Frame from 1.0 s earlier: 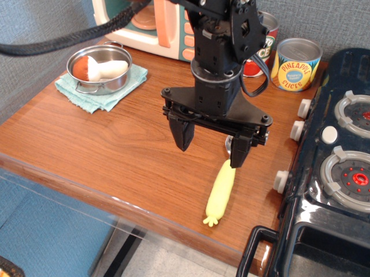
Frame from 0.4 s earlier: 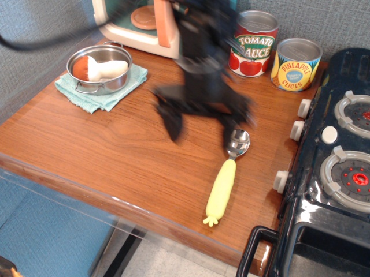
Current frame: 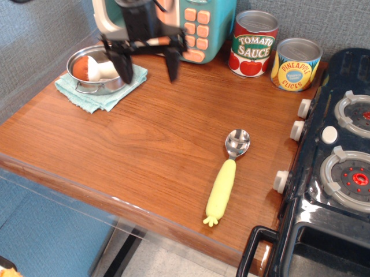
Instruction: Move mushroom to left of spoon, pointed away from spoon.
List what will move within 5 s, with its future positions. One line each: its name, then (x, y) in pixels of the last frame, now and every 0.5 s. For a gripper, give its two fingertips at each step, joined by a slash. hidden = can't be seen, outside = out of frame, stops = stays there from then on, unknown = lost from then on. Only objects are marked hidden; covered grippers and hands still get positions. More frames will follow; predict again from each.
brown and white toy mushroom: (99, 69) (99, 69) (99, 69) (99, 69) (99, 69) (100, 69) (102, 71) (109, 67) (108, 53) (130, 108) (141, 139)
black robot gripper: (127, 83)/(173, 81) (110, 74)/(151, 72) (92, 66)/(129, 64) (75, 64)/(111, 64) (64, 55)/(99, 59) (69, 71)/(102, 77) (75, 74)/(96, 78) (80, 70)/(94, 73) (76, 55)/(88, 58) (96, 107)/(110, 113) (105, 134)/(123, 144)

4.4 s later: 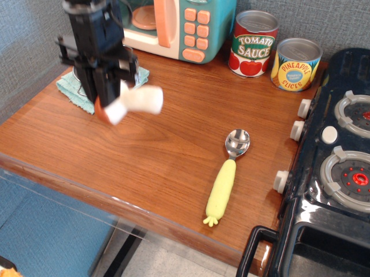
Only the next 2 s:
brown and white toy mushroom: (127, 102) (139, 133) (150, 164) (153, 177) (149, 178)
black robot gripper: (94, 102)/(108, 107) (103, 129)/(121, 138) (112, 156)/(134, 169) (101, 153)/(133, 167) (76, 129)/(121, 142)

